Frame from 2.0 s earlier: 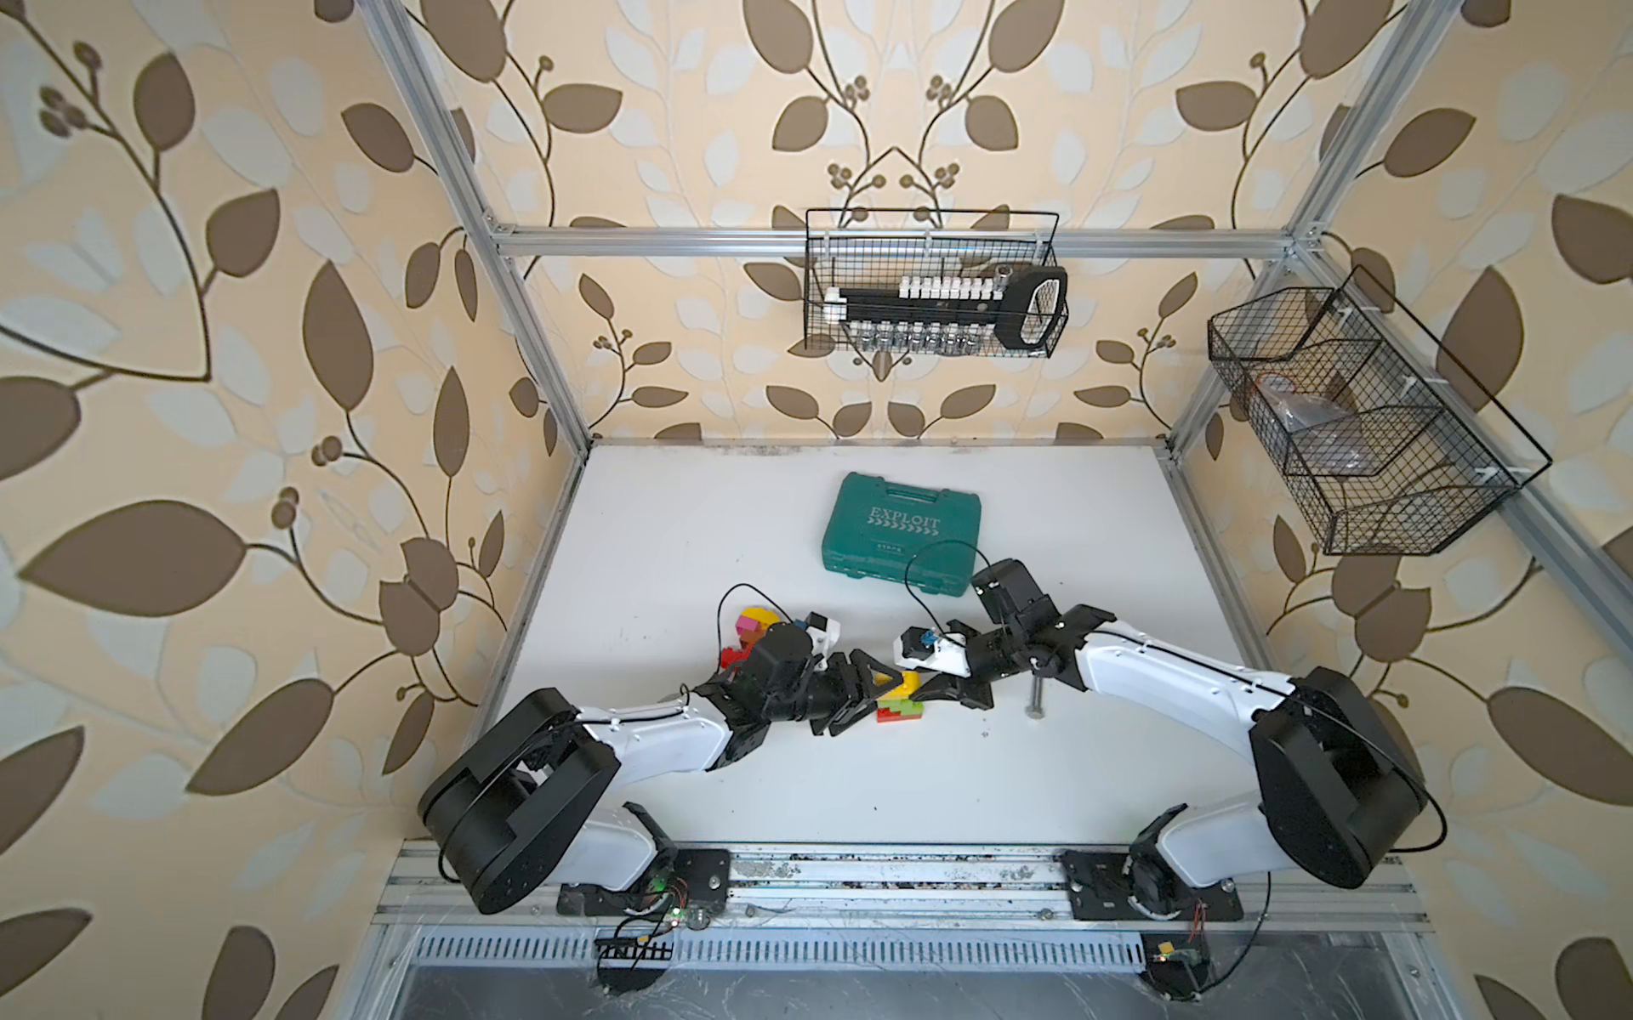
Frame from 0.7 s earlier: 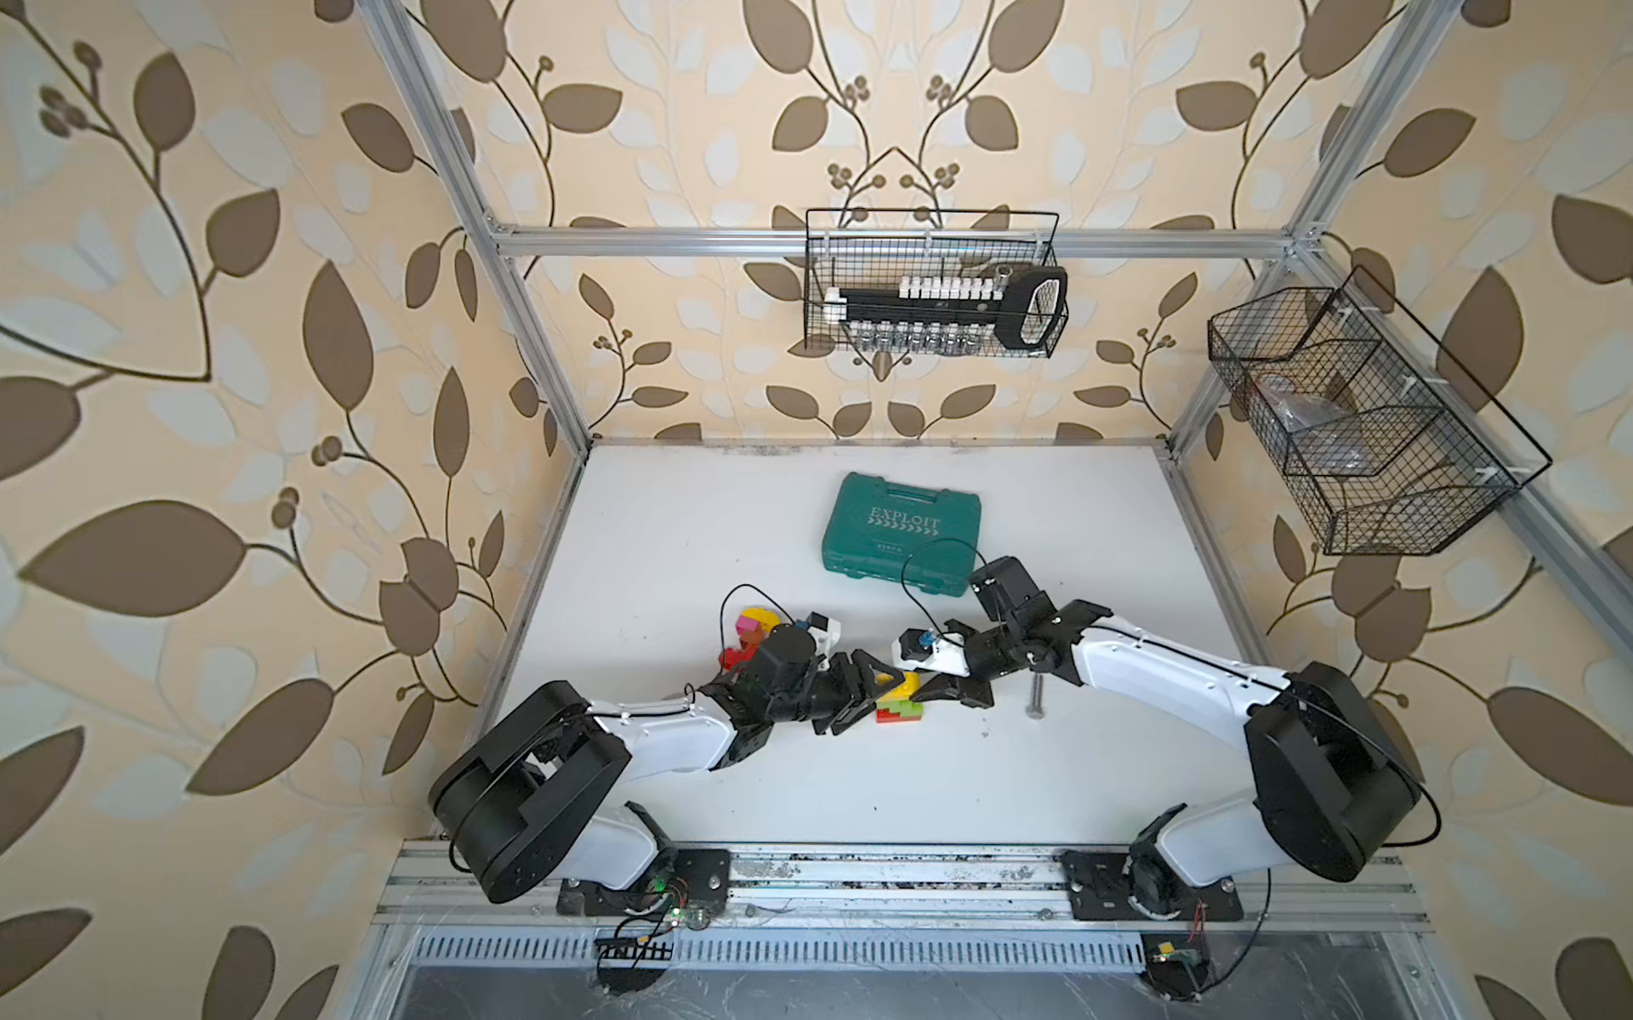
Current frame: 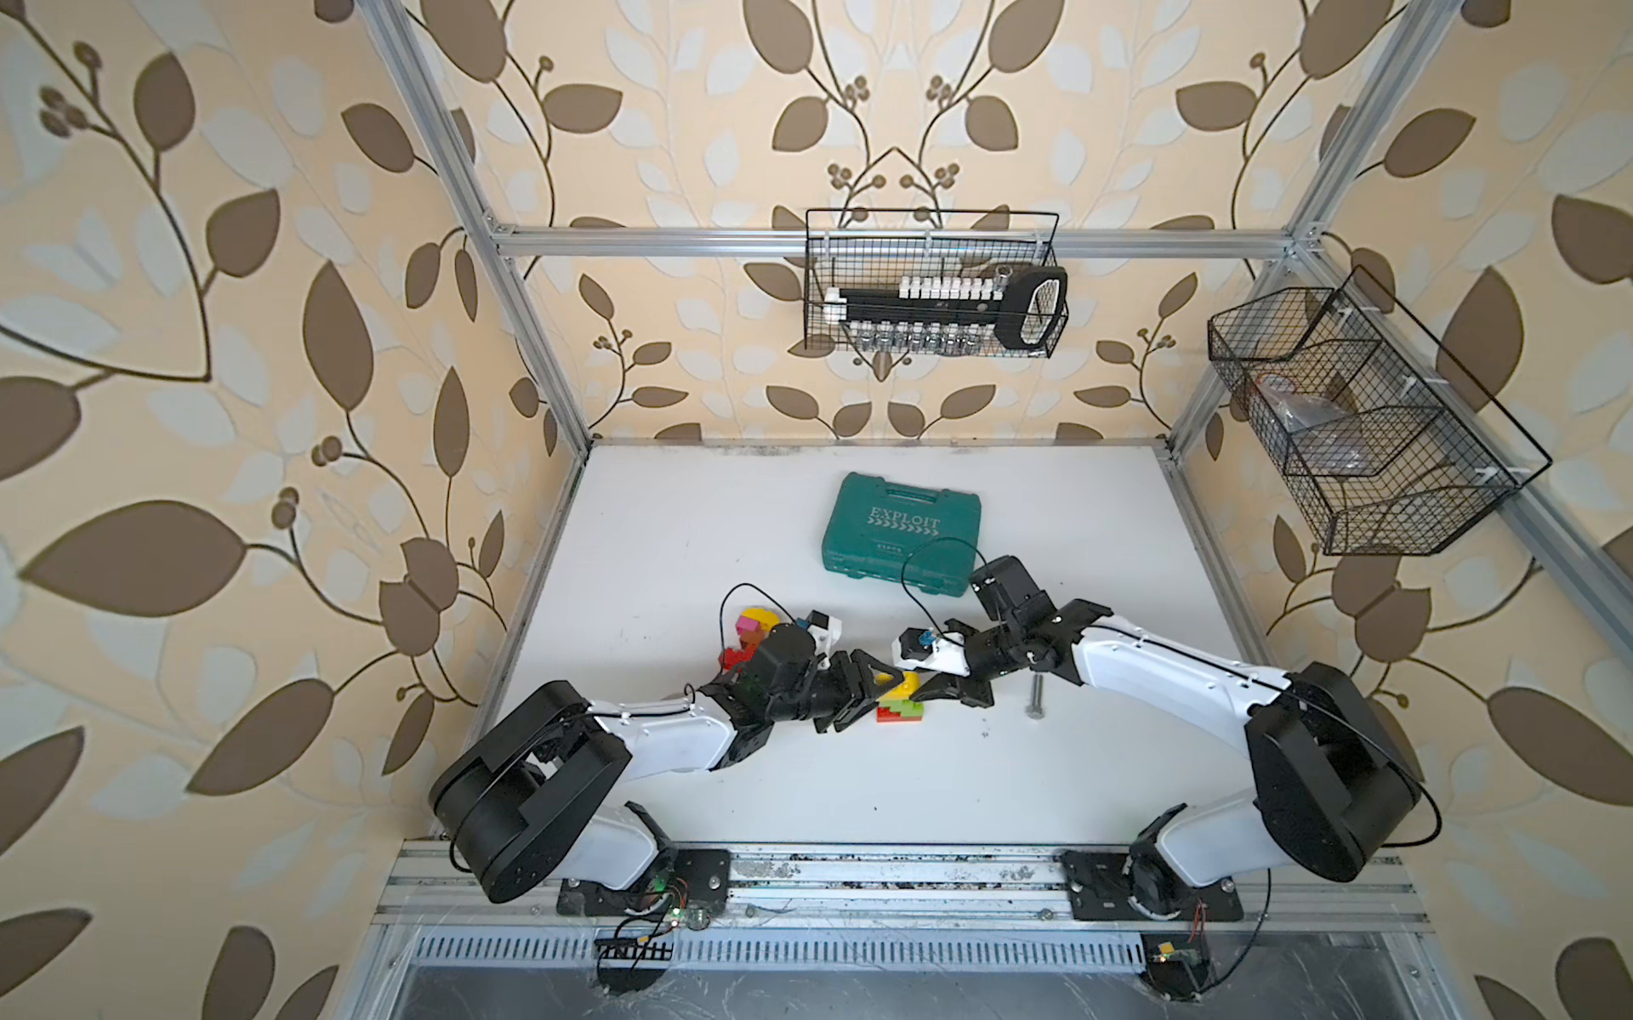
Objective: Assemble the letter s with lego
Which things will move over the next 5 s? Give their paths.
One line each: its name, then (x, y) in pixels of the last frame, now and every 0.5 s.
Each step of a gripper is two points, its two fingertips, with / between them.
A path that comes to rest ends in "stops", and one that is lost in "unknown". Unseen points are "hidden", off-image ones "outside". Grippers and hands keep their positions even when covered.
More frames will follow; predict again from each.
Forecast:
robot's left gripper: (881, 697)/(901, 677) (879, 699)/(903, 676) (881, 700)/(903, 678) (881, 700)/(902, 679) (882, 700)/(901, 681) (883, 699)/(900, 682) (873, 709)/(903, 681) (853, 684)/(893, 656) (809, 674)/(858, 646) (800, 663)/(851, 637) (797, 658)/(848, 630)
robot's right gripper: (912, 694)/(910, 676) (913, 695)/(911, 677) (914, 695)/(912, 677) (916, 694)/(913, 677) (916, 695)/(913, 677) (916, 693)/(913, 676) (917, 701)/(914, 671) (948, 674)/(956, 636) (927, 757)/(944, 717) (918, 734)/(942, 697) (900, 727)/(922, 688)

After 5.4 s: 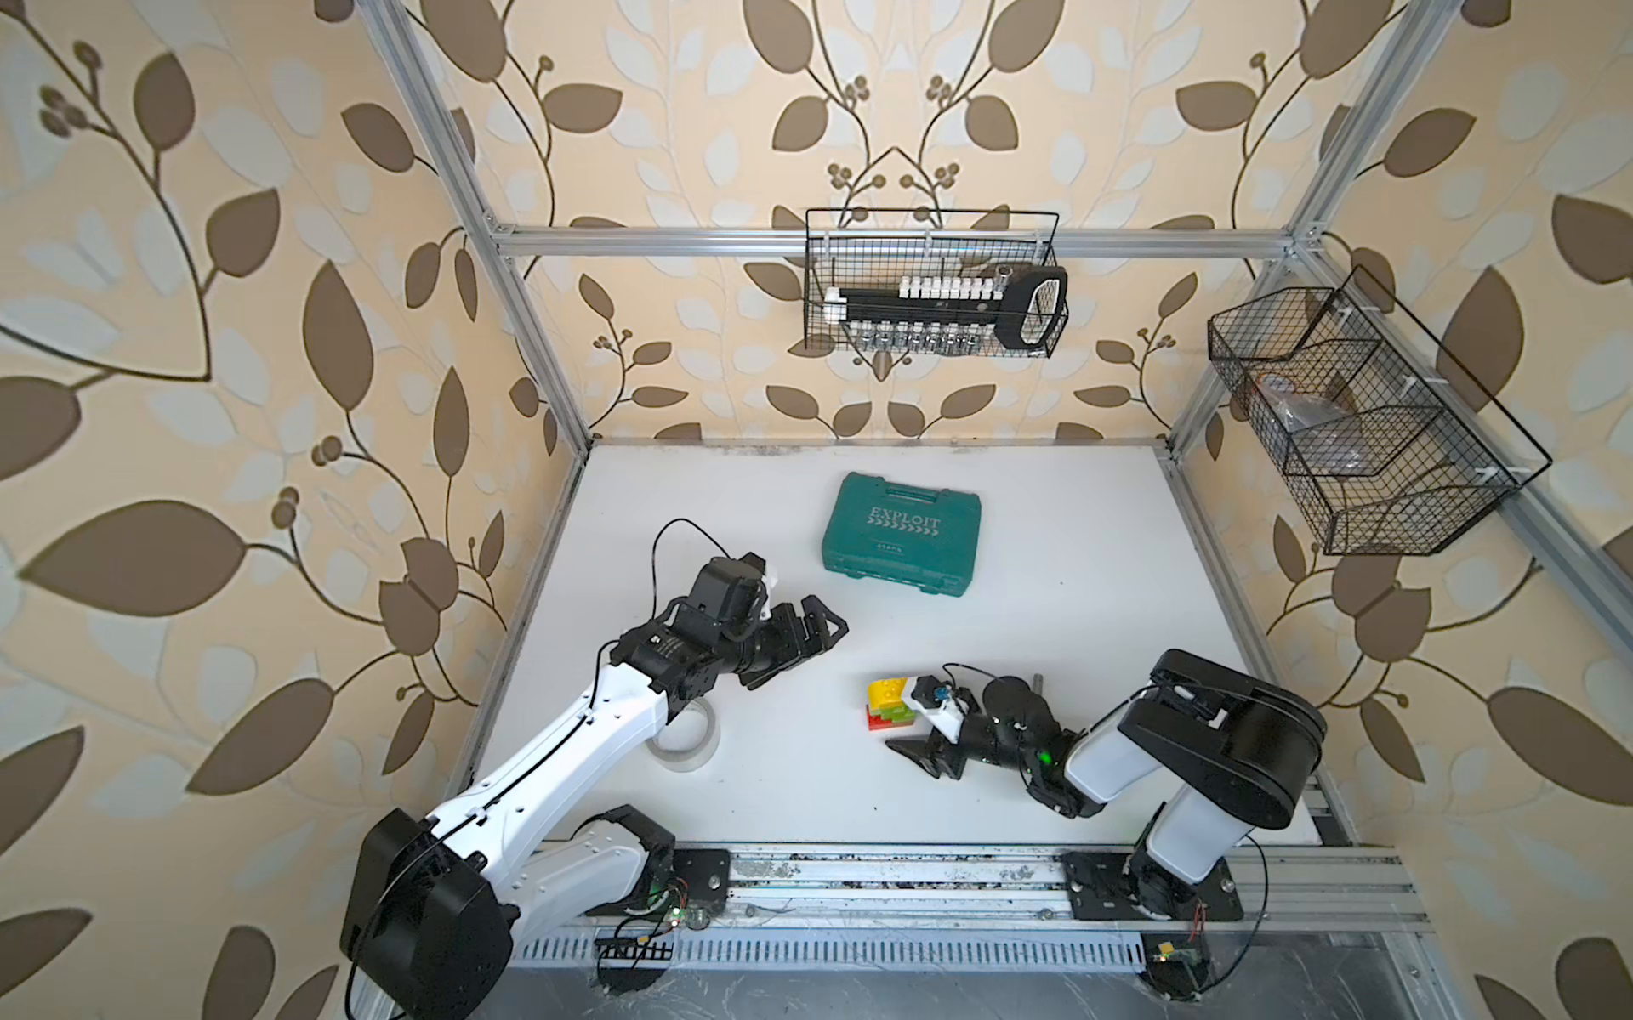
yellow curved lego brick: (890, 691) (885, 701) (883, 706) (883, 704) (873, 686) (849, 641) (842, 630) stops
green and red lego stack: (890, 711) (885, 719) (880, 724) (880, 723) (871, 709) (849, 677) (842, 667) stops
robot's left gripper: (793, 654)/(844, 627) (794, 654)/(843, 626) (792, 654)/(842, 625) (791, 652)/(840, 623) (781, 655)/(832, 627) (758, 643)/(813, 619) (752, 646)/(808, 622) (752, 646)/(808, 622) (751, 645)/(807, 621) (699, 606)/(768, 593) (642, 617)/(711, 601)
robot's right gripper: (890, 741)/(907, 699) (894, 742)/(904, 712) (896, 744)/(902, 726) (889, 743)/(898, 716) (882, 725)/(887, 708) (857, 686)/(865, 680) (847, 685)/(856, 686) (854, 673)/(867, 677) (861, 656)/(882, 662) (959, 592)/(1007, 572) (1037, 600)/(1095, 591)

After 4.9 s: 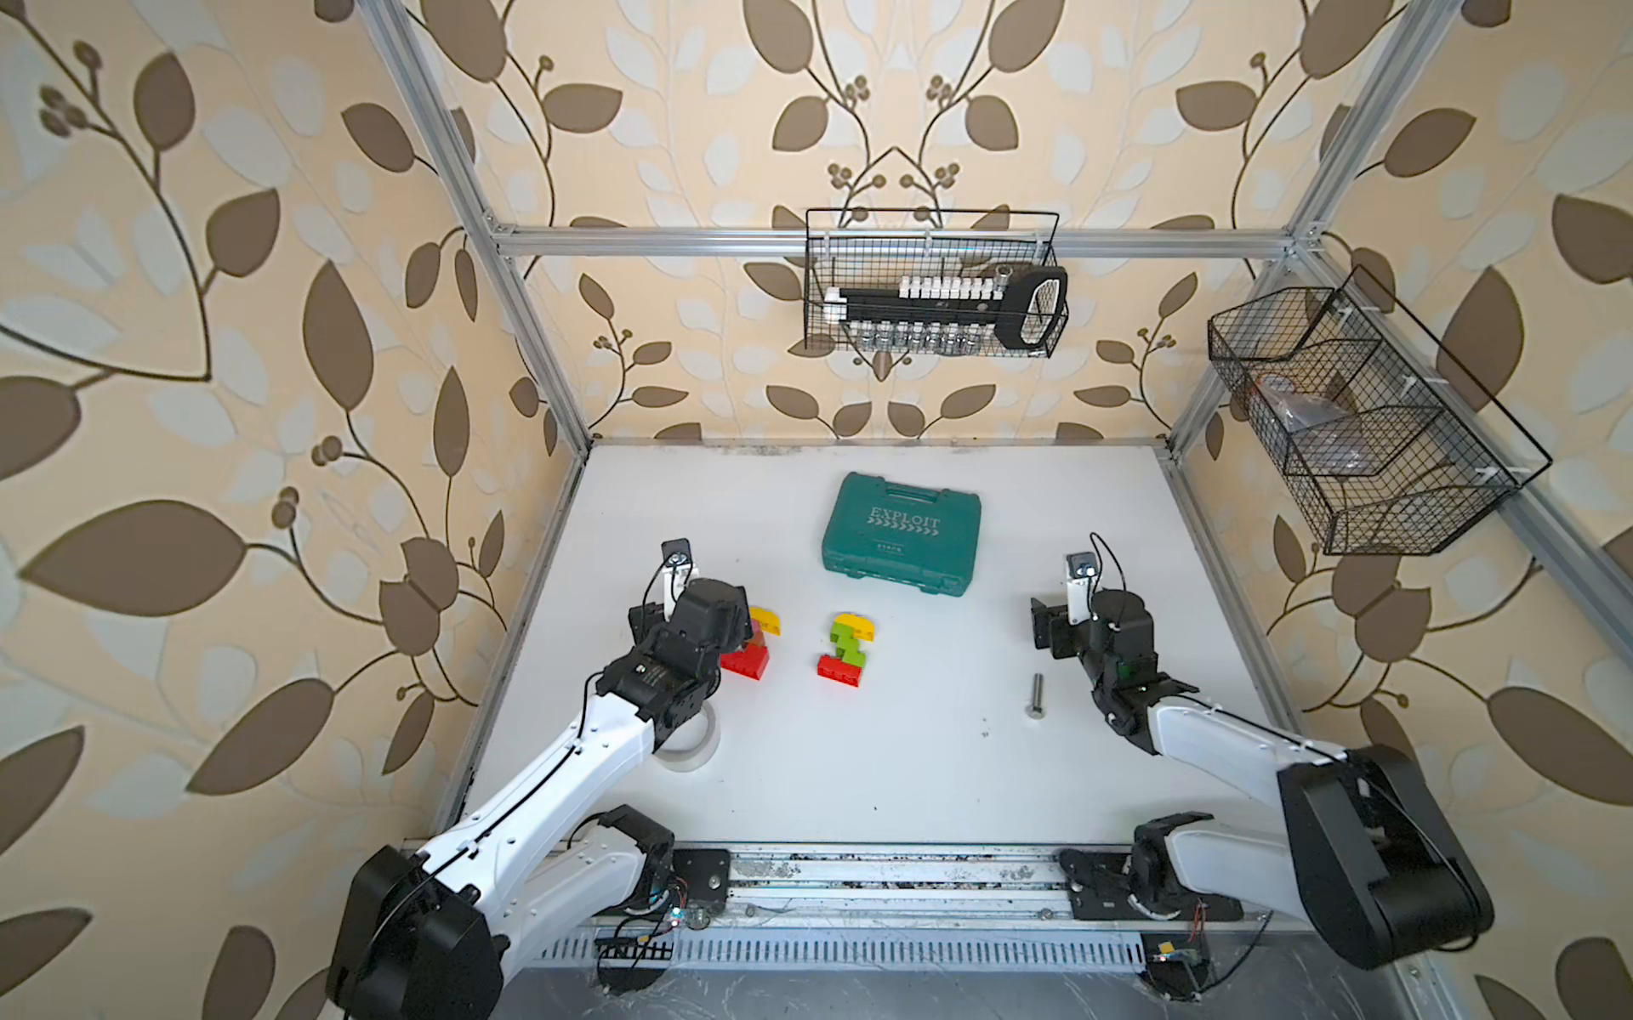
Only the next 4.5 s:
robot's left gripper: (656, 607)/(725, 593) (597, 642)/(661, 615) (639, 608)/(699, 594) stops

